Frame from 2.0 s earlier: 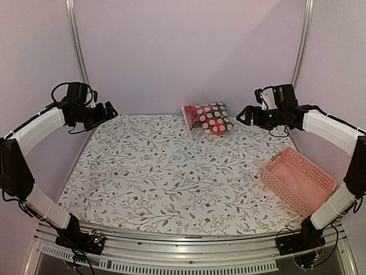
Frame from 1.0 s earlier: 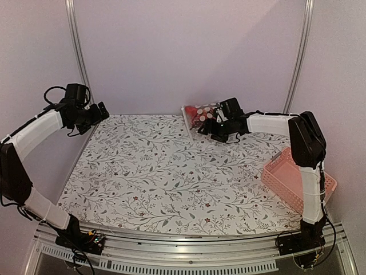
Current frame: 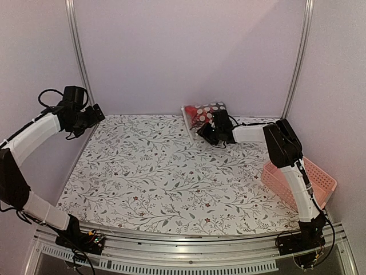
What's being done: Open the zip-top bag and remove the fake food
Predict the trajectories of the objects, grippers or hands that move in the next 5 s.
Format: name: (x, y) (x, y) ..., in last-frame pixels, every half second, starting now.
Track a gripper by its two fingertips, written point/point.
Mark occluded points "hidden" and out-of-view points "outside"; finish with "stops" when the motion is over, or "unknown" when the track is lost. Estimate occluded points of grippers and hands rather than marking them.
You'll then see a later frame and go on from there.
clear polka-dot zip-top bag: (207, 120) (206, 124) (204, 141) (206, 153) (208, 155) (209, 155) (207, 153) (202, 147) (192, 144) (186, 145) (175, 156)
red-orange fake mango: (193, 112) (193, 115) (189, 135) (190, 153) (192, 155) (193, 156) (191, 150) (189, 139) (182, 138) (178, 138) (170, 147)
bunch of small red fake fruits: (210, 123) (208, 124) (206, 143) (210, 158) (212, 160) (213, 160) (210, 157) (205, 151) (197, 152) (193, 154) (188, 163)
round red fake tomato: hidden hidden hidden hidden hidden hidden hidden hidden hidden (196, 162) (180, 177)
dark green fake cucumber: hidden hidden hidden hidden hidden hidden hidden hidden (172, 144) (166, 150) (152, 168)
green fake pepper: hidden hidden hidden hidden hidden hidden hidden hidden (175, 141) (170, 145) (160, 161)
robot's left gripper: (85, 128)/(102, 116) (85, 128)/(103, 117) (109, 134)/(125, 126) (155, 146)/(162, 143) (172, 154)/(176, 152) (178, 159)/(178, 159) (179, 149)/(179, 149) (180, 122)/(180, 122) (178, 119)/(178, 119) (172, 117)/(177, 107) (142, 98)/(153, 100)
robot's right gripper: (199, 131)/(205, 136) (202, 138)/(203, 138) (208, 155)/(208, 155) (220, 177)/(221, 177) (225, 177)/(225, 177) (226, 177)/(226, 177) (223, 149)/(232, 148) (200, 140)/(209, 131) (191, 135)/(199, 126) (190, 134)/(190, 134) (185, 136)/(185, 136)

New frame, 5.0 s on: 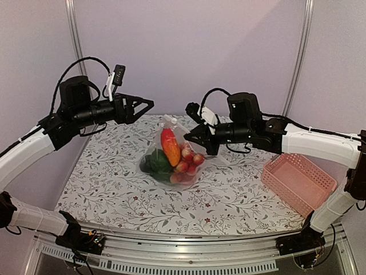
clear polka-dot zip-top bag: (174, 156) (174, 162) (175, 166) (177, 169) (177, 170) (177, 170) (176, 168) (171, 165) (167, 161) (166, 160) (169, 157)
red-orange fake mango: (170, 147) (170, 155) (171, 158) (171, 162) (172, 162) (173, 162) (171, 161) (164, 156) (158, 152) (155, 151) (161, 151)
bunch of small red fake fruits: (188, 163) (189, 166) (189, 168) (189, 172) (190, 171) (190, 171) (189, 171) (181, 171) (176, 169) (174, 167) (178, 163)
round red fake tomato: (180, 177) (183, 181) (182, 184) (180, 186) (181, 187) (181, 187) (180, 186) (173, 184) (168, 182) (165, 180) (173, 171)
dark green fake cucumber: (152, 168) (153, 175) (152, 177) (152, 179) (152, 179) (152, 179) (151, 178) (148, 173) (145, 170) (143, 169) (146, 162)
green fake pepper: (160, 161) (162, 169) (161, 170) (160, 172) (161, 172) (162, 172) (161, 171) (156, 166) (152, 162) (149, 161) (153, 157)
robot's left gripper: (143, 101)/(153, 104) (158, 122)/(161, 131) (169, 137)/(169, 137) (171, 141)/(171, 141) (172, 139)/(172, 139) (172, 139)/(172, 139) (169, 138)/(169, 138) (162, 132)/(162, 132) (155, 127)/(155, 127) (151, 125)/(151, 125) (163, 129)/(163, 129)
robot's right gripper: (185, 137)/(185, 137) (184, 144)/(184, 144) (183, 146)/(184, 143) (176, 129)/(179, 118) (173, 135)/(176, 125) (173, 135)/(174, 132) (178, 141)/(179, 139) (196, 157)/(196, 155) (208, 166)/(208, 165) (213, 173)/(214, 172) (196, 155)/(200, 146)

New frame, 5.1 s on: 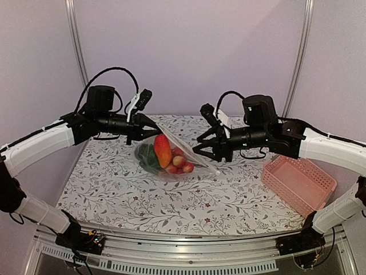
clear polka-dot zip-top bag: (170, 156) (172, 162) (172, 160) (173, 161) (174, 159) (164, 156) (162, 153) (163, 153) (164, 154) (159, 157) (163, 164)
red-orange fake mango: (162, 151) (166, 154) (166, 154) (166, 154) (164, 150) (159, 144) (159, 144) (161, 144) (161, 144) (160, 143) (167, 152)
bunch of small red fake fruits: (179, 163) (182, 169) (182, 168) (183, 169) (180, 169) (164, 165) (162, 163) (163, 163) (164, 164) (157, 166) (159, 173)
round red fake tomato: (174, 170) (173, 182) (172, 180) (173, 181) (170, 181) (166, 186) (166, 186) (166, 186) (166, 186) (148, 184) (145, 189)
dark green fake cucumber: (146, 161) (148, 171) (148, 170) (148, 170) (150, 167) (152, 156) hidden hidden hidden (140, 162) (144, 168)
green fake pepper: (154, 156) (157, 164) (157, 162) (157, 163) (156, 159) hidden hidden hidden hidden hidden hidden
robot's left gripper: (163, 130)/(163, 130) (166, 130)/(166, 130) (166, 131)/(166, 131) (167, 132)/(167, 132) (164, 125)/(164, 125) (161, 116)/(166, 115) (137, 120)/(145, 117) (145, 141)/(150, 139) (152, 141)/(152, 141) (150, 129)/(150, 129) (168, 141)/(168, 141)
robot's right gripper: (194, 150)/(198, 141) (187, 152)/(191, 144) (185, 141)/(188, 132) (184, 144)/(187, 137) (183, 149)/(183, 149) (168, 147)/(168, 147) (170, 140)/(170, 140) (170, 140)/(170, 140) (170, 141)/(170, 141) (166, 138)/(166, 138) (194, 160)/(197, 160)

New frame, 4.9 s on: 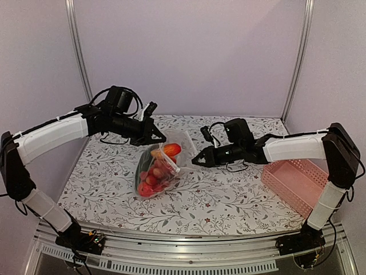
clear polka-dot zip-top bag: (162, 163) (169, 169) (173, 171) (173, 173) (172, 174) (168, 175) (167, 174) (168, 172) (169, 170) (172, 168) (173, 168)
red-orange fake mango: (166, 151) (174, 157) (180, 160) (179, 162) (179, 163) (177, 167) (178, 168) (181, 165) (190, 159) (229, 132) (277, 141)
bunch of small red fake fruits: (158, 173) (164, 175) (169, 177) (170, 177) (169, 178) (164, 179) (162, 179) (163, 179) (164, 180) (165, 178) (166, 177)
dark green fake cucumber: (144, 168) (147, 169) (152, 169) (153, 169) (152, 169) (149, 168) stops
robot's left gripper: (166, 140)/(166, 140) (177, 145)/(177, 145) (179, 146)/(179, 146) (179, 148)/(179, 148) (178, 152)/(178, 152) (176, 154)/(176, 154) (177, 150)/(177, 150) (177, 146)/(177, 146) (174, 150)/(174, 150) (176, 147)/(176, 147) (179, 145)/(179, 145)
robot's right gripper: (192, 162)/(195, 162) (189, 150)/(194, 143) (183, 163)/(187, 153) (184, 164)/(190, 149) (176, 166)/(180, 152) (175, 171)/(179, 160) (180, 181)/(183, 171) (182, 173)/(185, 164) (186, 166)/(190, 158) (228, 131)/(235, 127) (276, 140)/(283, 142)

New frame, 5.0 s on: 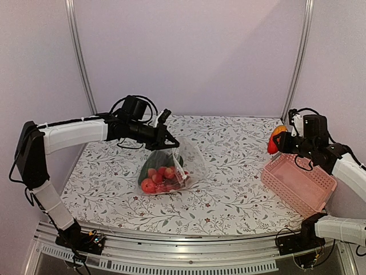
clear polka-dot zip-top bag: (173, 168) (173, 168) (173, 168) (173, 168) (173, 169) (173, 173) (172, 177) stops
red-orange fake mango: (277, 140) (283, 161) (280, 167) stops
bunch of small red fake fruits: (166, 177) (166, 176) (166, 176) (167, 177) (167, 178) (169, 179) (170, 182) (170, 183) (175, 182) (188, 179) (198, 176)
round red fake tomato: (149, 186) (149, 186) (149, 186) (149, 186) (149, 187) (150, 188) (150, 188) (151, 188) (152, 187) (156, 185) (164, 182)
robot's left gripper: (178, 145)/(178, 145) (180, 145)/(180, 145) (180, 145)/(180, 145) (179, 145)/(179, 145) (181, 149)/(181, 149) (184, 153)/(184, 153) (183, 163)/(183, 163) (186, 167)/(186, 167) (185, 170)/(185, 170) (184, 173)/(184, 173) (184, 167)/(184, 167)
robot's right gripper: (274, 138)/(281, 139) (283, 159)/(289, 162) (275, 164)/(284, 169) (272, 150)/(287, 158) (242, 138)/(252, 139) (203, 152)/(210, 151) (186, 176)/(194, 174) (183, 190)/(193, 188) (184, 188)/(189, 187) (189, 172)/(195, 171) (200, 165)/(205, 164)

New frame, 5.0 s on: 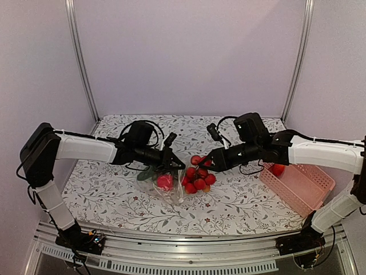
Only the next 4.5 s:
clear polka-dot zip-top bag: (171, 179) (174, 175) (175, 173) (176, 173) (176, 172) (176, 172) (174, 172) (171, 172) (165, 178) (164, 181)
bunch of small red fake fruits: (198, 175) (232, 147) (274, 150) (291, 163) (297, 172) stops
dark green fake cucumber: (150, 172) (152, 173) (153, 173) (154, 173) (154, 173) (154, 173) (153, 174) (150, 174) (146, 175) (146, 179)
green fake pepper: hidden (179, 171) (178, 170) (178, 169) (178, 168) (179, 168) (179, 169) (178, 169) (175, 174) (176, 178)
robot's left gripper: (184, 167)/(184, 167) (184, 161)/(184, 161) (185, 160)/(185, 160) (186, 159)/(186, 159) (185, 158)/(185, 158) (183, 159)/(183, 159) (183, 158)/(183, 158) (180, 155)/(180, 155) (177, 163)/(177, 163) (180, 165)/(180, 165)
robot's right gripper: (201, 165)/(206, 163) (240, 133)/(245, 134) (280, 136)/(287, 139) (300, 149)/(307, 152) (303, 156)/(311, 161) (282, 141)/(297, 148) (238, 138)/(248, 139) (192, 161)/(200, 154) (176, 176)/(182, 164) (179, 188)/(184, 176)

